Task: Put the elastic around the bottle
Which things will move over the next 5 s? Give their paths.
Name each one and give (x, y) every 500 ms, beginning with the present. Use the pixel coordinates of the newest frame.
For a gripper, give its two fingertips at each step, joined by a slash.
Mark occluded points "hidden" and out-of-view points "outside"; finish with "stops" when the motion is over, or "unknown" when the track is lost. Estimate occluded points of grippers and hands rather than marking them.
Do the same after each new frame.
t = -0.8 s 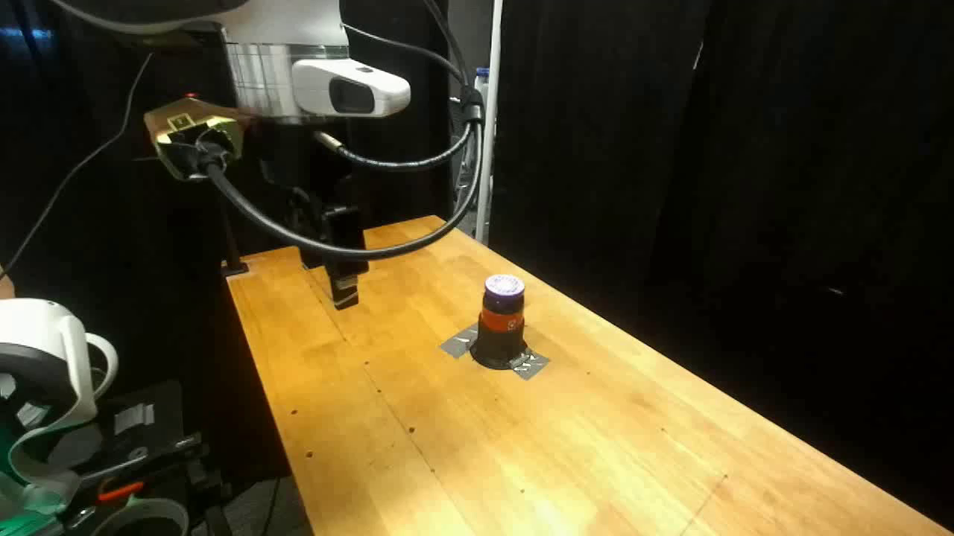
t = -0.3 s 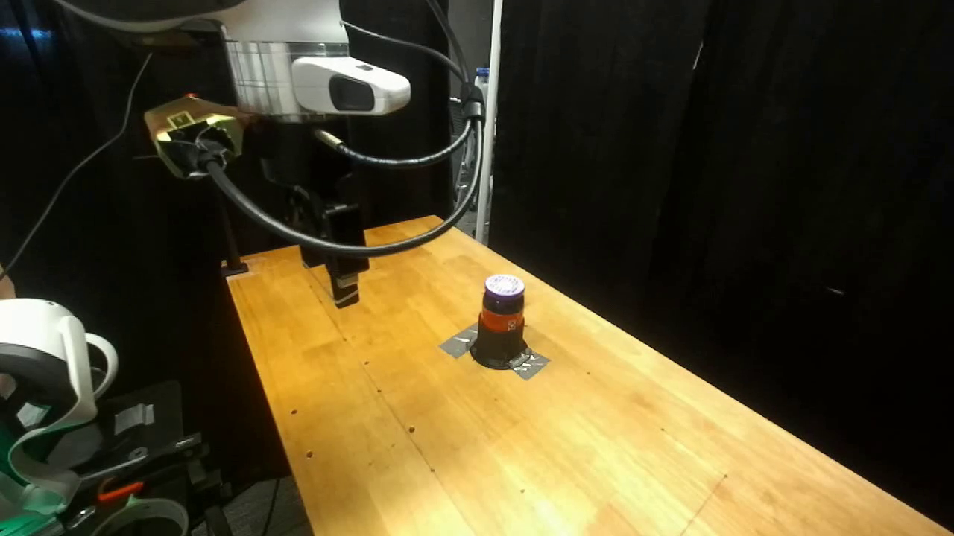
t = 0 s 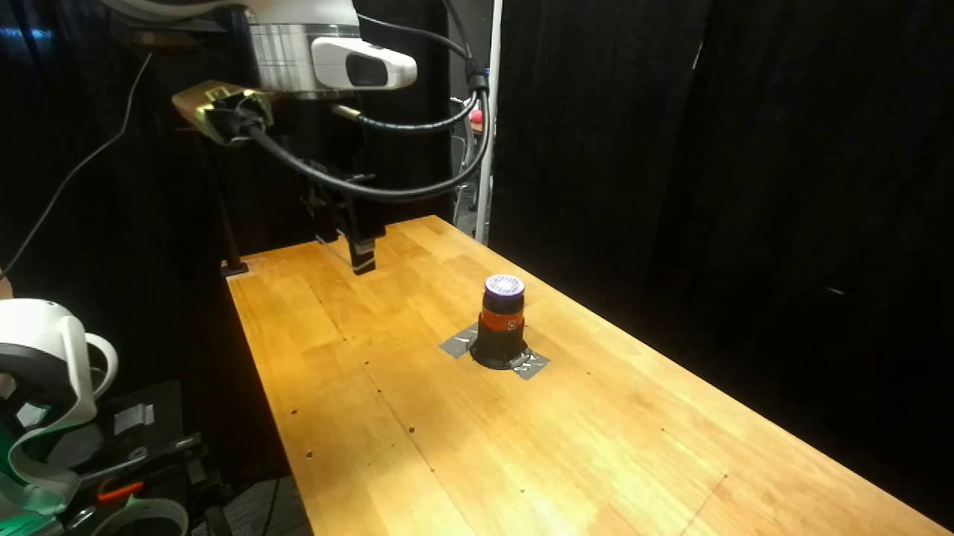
thin elastic band: (344, 253) (423, 224) (478, 244) (505, 267) (514, 284) (511, 291) (504, 298) (494, 305) (484, 312) stops
gripper: (365, 272)/(331, 244) (444, 230)/(407, 216) (504, 254)/(467, 238) (530, 281)/(494, 264) (536, 299)/(500, 280) (527, 309)/(490, 286) (525, 314)/(489, 285) (504, 326)/(469, 294) (499, 331)/(465, 301) (491, 330)/(459, 304) (486, 335)/(466, 317)

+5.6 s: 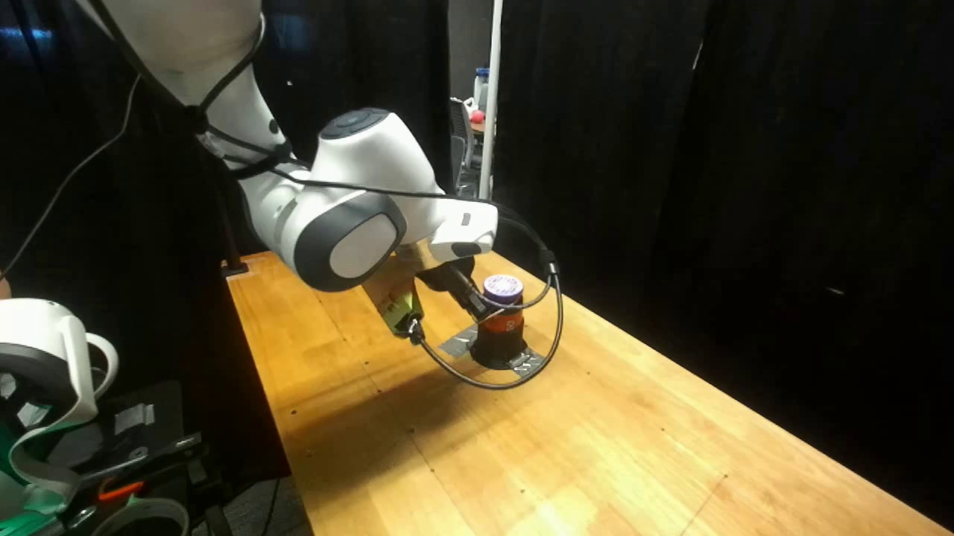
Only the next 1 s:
thin elastic band: (477, 305) (470, 299) (461, 295)
gripper: (480, 319)/(479, 318) (475, 301)/(473, 298) (465, 291)/(462, 287)

